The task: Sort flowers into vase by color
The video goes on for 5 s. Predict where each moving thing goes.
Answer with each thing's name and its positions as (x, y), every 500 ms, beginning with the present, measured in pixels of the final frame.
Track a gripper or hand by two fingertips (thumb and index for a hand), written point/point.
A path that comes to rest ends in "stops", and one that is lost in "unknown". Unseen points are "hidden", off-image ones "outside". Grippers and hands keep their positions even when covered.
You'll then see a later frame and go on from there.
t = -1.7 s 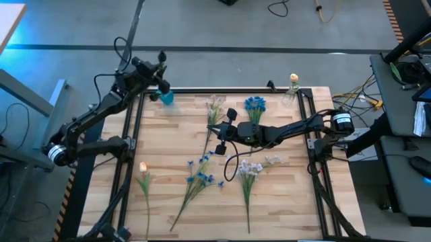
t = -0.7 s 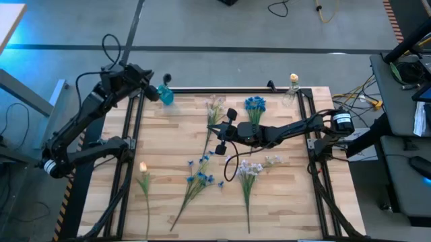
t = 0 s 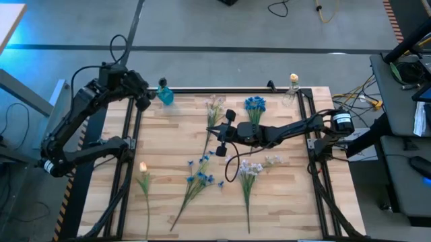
black tulip stem: (155, 89) (158, 86) (160, 85) (160, 84) (156, 88) (161, 86) (170, 82) (173, 79) stops
robot's left gripper: (148, 86)/(148, 86) (158, 96)/(158, 96) (168, 85)/(168, 85) (165, 84)/(165, 84) (155, 94)/(155, 94) (165, 90)/(165, 90) (172, 82)/(172, 82) (168, 76)/(168, 76) (166, 89)/(166, 89) (175, 130)/(175, 130) (164, 165)/(164, 165)
robot's right gripper: (207, 128)/(207, 128) (207, 128)/(207, 128) (208, 129)/(208, 129) (208, 130)/(208, 129) (208, 129)/(208, 129) (208, 129)/(208, 129) (208, 130)/(209, 130) (210, 130)/(210, 130) (215, 131)/(215, 131) (225, 130)/(225, 130) (227, 130)/(227, 130)

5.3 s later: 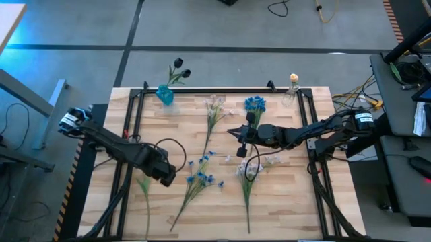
peach tulip: (145, 192) (146, 192) (148, 192) (150, 192) (153, 188) (159, 177) (165, 166) (177, 156) (195, 147) (211, 138) (215, 133)
robot's left gripper: (156, 174)/(157, 175) (147, 186)/(153, 189) (144, 186)/(150, 189) (151, 184)/(154, 185) (153, 181)/(155, 183) (150, 179)/(156, 182) (163, 171)/(163, 171) (192, 147)/(192, 147) (215, 139)/(215, 139) (217, 136)/(217, 136) (217, 135)/(217, 135)
robot's right gripper: (227, 131)/(227, 130) (226, 134)/(226, 133) (226, 134)/(226, 134) (226, 134)/(226, 134) (226, 134)/(226, 134) (226, 134)/(226, 134) (225, 140)/(225, 140) (223, 142)/(223, 142) (218, 142)/(218, 141) (217, 142)/(217, 135) (213, 139)/(213, 133)

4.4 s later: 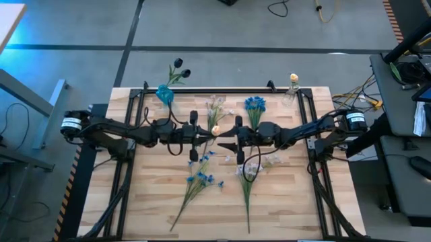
peach tulip: (211, 139) (215, 134) (218, 128) (229, 118) (279, 96) (314, 80) (317, 74) (307, 71) (305, 69) (306, 69) (303, 71)
robot's left gripper: (217, 136)/(217, 136) (217, 135)/(217, 135) (216, 129)/(217, 130) (210, 130)/(211, 137) (199, 132)/(199, 137) stops
robot's right gripper: (217, 143)/(217, 136) (214, 140)/(214, 134) (213, 132)/(213, 132) (228, 117)/(228, 117) (285, 88)/(285, 88) (312, 80)/(312, 80) (313, 73)/(313, 73) (300, 70)/(300, 70) (305, 67)/(305, 67) (308, 66)/(308, 66) (300, 68)/(301, 68)

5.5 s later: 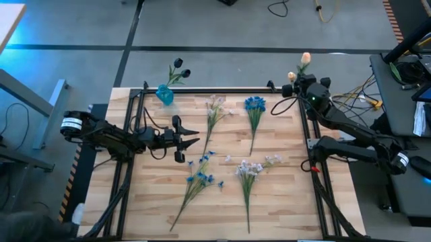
peach tulip: (300, 74) (298, 80) (298, 84) stops
loose blue flower sprig: (195, 186) (195, 186) (195, 186) (195, 186) (195, 186) (195, 186) (195, 186) (194, 186) (191, 184) (189, 182) (187, 180)
wooden desk with gray legs: hidden (150, 6) (150, 10) (152, 14) (152, 16) (148, 16) (141, 13) (139, 11) (142, 10) (145, 10) (148, 10)
hand on the right: outside (1, 108)/(6, 105) (25, 49)/(32, 45) (52, 13)/(58, 11) outside outside outside outside outside outside outside
robot's left gripper: (199, 133)/(200, 138) (200, 134)/(200, 139) (200, 133)/(200, 138) (201, 136)/(201, 141) (216, 145)/(216, 148) (213, 147)/(214, 150) (191, 173)/(192, 176) (188, 178)/(192, 185) (189, 179)/(189, 179) (183, 171)/(183, 173) (172, 177)/(175, 186)
robot's right gripper: (298, 73)/(301, 73) (297, 78)/(304, 76) (301, 79)/(312, 77) (306, 81)/(318, 78) (313, 88)/(315, 87) (307, 97)/(307, 97) (304, 97)/(305, 97) stops

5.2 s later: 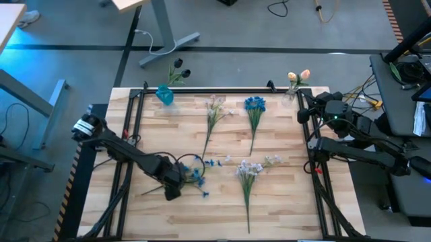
loose blue flower sprig: (186, 179) (187, 170) (194, 147) (196, 123) (167, 91) (154, 73) (158, 74) (165, 81) (161, 85) (152, 86) (146, 88)
wooden desk with gray legs: (149, 10) (160, 9) (171, 7) (183, 5) (189, 4) (196, 3) (202, 3) (203, 2) (206, 2) (206, 3) (209, 8)
hand on the left: outside outside outside outside outside outside outside outside outside (98, 1)/(95, 6) (110, 13)/(109, 22)
robot's left gripper: (171, 178)/(174, 186) (171, 178)/(172, 184) (189, 171)/(189, 171) (193, 126)/(193, 126) (167, 89)/(167, 89) (160, 78)/(160, 78) (163, 77)/(163, 77) (164, 80)/(167, 81) (161, 81)/(168, 84) (152, 81)/(160, 84) (146, 83)/(154, 87)

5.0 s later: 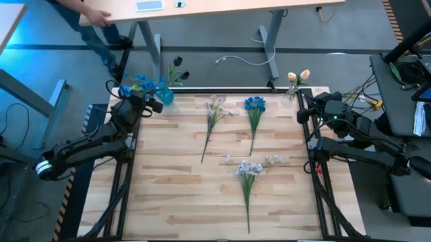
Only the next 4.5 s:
loose blue flower sprig: (145, 88) (145, 82) (156, 77) (161, 79) stops
wooden desk with gray legs: (209, 8) (206, 10) (195, 8) (187, 9) (192, 10) (204, 10) (216, 11) (223, 11) stops
hand on the left: (110, 14)/(110, 24) (104, 17)/(105, 26) (88, 10)/(86, 18) (79, 5)/(74, 12) (9, 26)/(4, 33) outside outside outside outside (21, 82)/(18, 91)
hand on the right: outside outside outside outside outside outside (84, 16)/(90, 20) (87, 17)/(93, 20) (92, 25)/(97, 29) (106, 58)/(111, 63)
robot's left gripper: (146, 84)/(154, 87) (145, 79)/(153, 82) (158, 77)/(160, 78) (158, 77)/(166, 81) (152, 79)/(162, 86) (149, 86)/(159, 92) (174, 107)/(180, 116) (193, 134)/(196, 140) (202, 143)/(203, 144) (205, 139)/(208, 143)
robot's right gripper: (303, 97)/(303, 97) (303, 97)/(303, 96) (303, 97)/(303, 97) (303, 97)/(303, 97) (303, 97)/(303, 97) (303, 97)/(303, 97) (298, 98)/(298, 98) (288, 102)/(288, 101) (289, 101)/(289, 101) (291, 99)/(291, 99)

